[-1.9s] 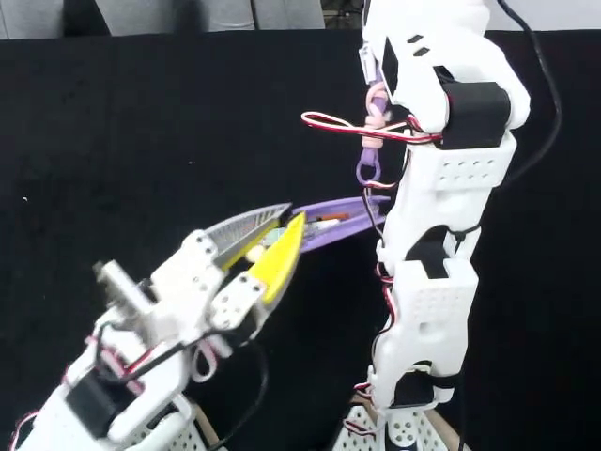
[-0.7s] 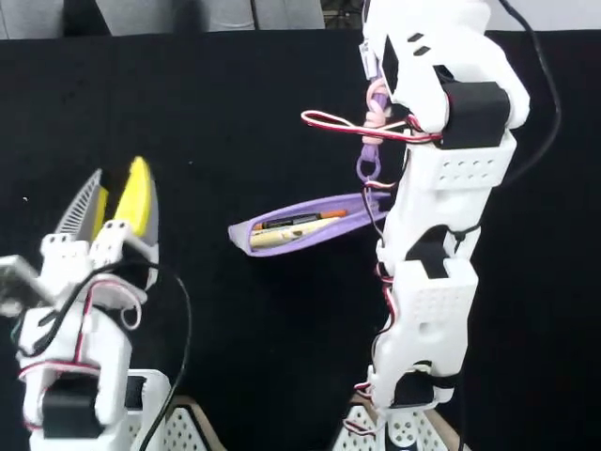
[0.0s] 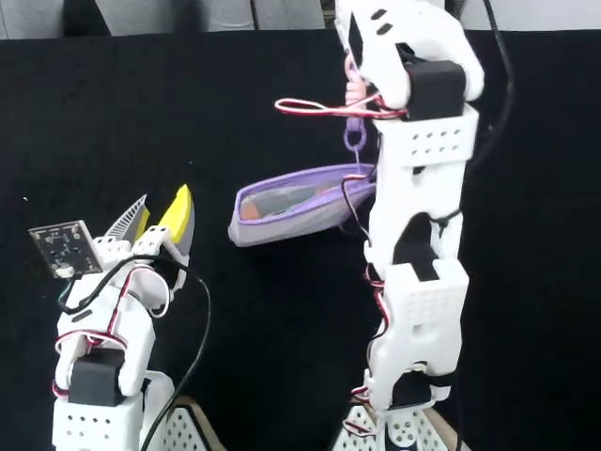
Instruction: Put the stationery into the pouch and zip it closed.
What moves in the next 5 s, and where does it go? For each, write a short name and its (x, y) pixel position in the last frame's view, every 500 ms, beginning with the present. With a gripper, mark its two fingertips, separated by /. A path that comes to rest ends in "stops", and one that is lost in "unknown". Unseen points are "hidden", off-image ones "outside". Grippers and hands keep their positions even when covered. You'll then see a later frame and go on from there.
purple mesh zipper pouch: (302, 205) (297, 187) (313, 171) (329, 155) (324, 152) (235, 151) (204, 165) (210, 172) (219, 174) (228, 174) (227, 175)
pale yellow pen: hidden (286, 204) (304, 183) (322, 161) (325, 151) hidden (214, 188) (219, 189) (225, 189) (230, 186) (231, 188)
orange and black marker: (286, 202) (293, 209) (301, 199) (309, 190) (309, 187) hidden (235, 209) (238, 205) (241, 202) stops
green and white glue stick: hidden (302, 217) (301, 215) (300, 213) (297, 211) hidden (241, 235) (240, 238) stops
left gripper: (146, 195)/(186, 184) (146, 195)/(186, 184) (201, 212)/(240, 216) (256, 229)/(294, 247) (298, 235)/(334, 263) (284, 227)/(323, 259) (219, 198)/(259, 211) (175, 199)/(219, 207) (163, 199)/(206, 204) (187, 185)/(217, 184) (189, 192)/(207, 191)
right gripper: outside outside outside outside outside (118, 30)/(123, 14) (144, 8)/(151, 3) outside outside outside outside

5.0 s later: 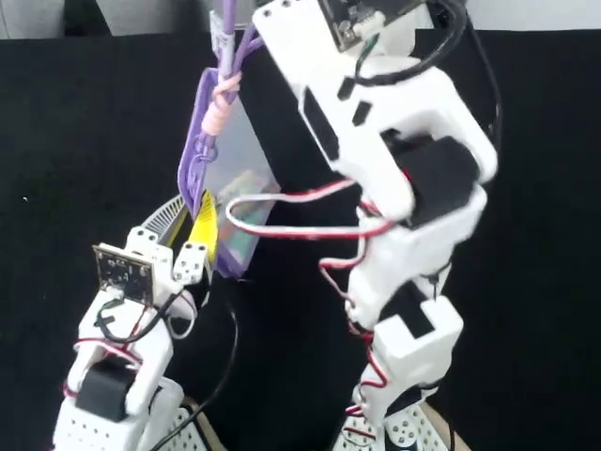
purple mesh zipper pouch: (227, 175) (212, 195) (212, 191) (212, 187) (225, 185) (309, 147) stops
pale yellow pen: (231, 188) hidden hidden hidden hidden (318, 143) stops
orange and black marker: (244, 202) hidden hidden hidden hidden (287, 163) stops
green and white glue stick: (239, 241) (216, 268) hidden hidden hidden (262, 179) stops
left gripper: (189, 192)/(207, 191) (182, 196)/(199, 196) (175, 194)/(193, 195) (167, 192)/(187, 195) (182, 182)/(200, 187) (164, 184)/(217, 193) (109, 195)/(158, 184) (115, 199)/(161, 190) (120, 220)/(142, 216) (129, 241)/(136, 240) (141, 258)/(147, 257)
right gripper: outside outside outside outside outside (428, 33)/(439, 33) (396, 86)/(419, 86) (406, 56)/(441, 54) (489, 51)/(516, 51) (543, 64)/(563, 63) (524, 133)/(535, 128)

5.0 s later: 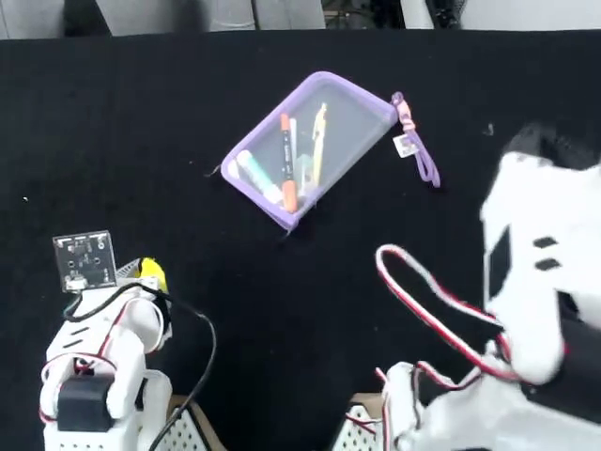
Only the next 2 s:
left gripper: (141, 258)/(147, 257) (134, 265)/(140, 264) (131, 269)/(137, 268) stops
right gripper: (524, 133)/(535, 128) (455, 200)/(464, 196) (409, 250)/(418, 247) (404, 263)/(411, 262) (404, 263)/(411, 262)

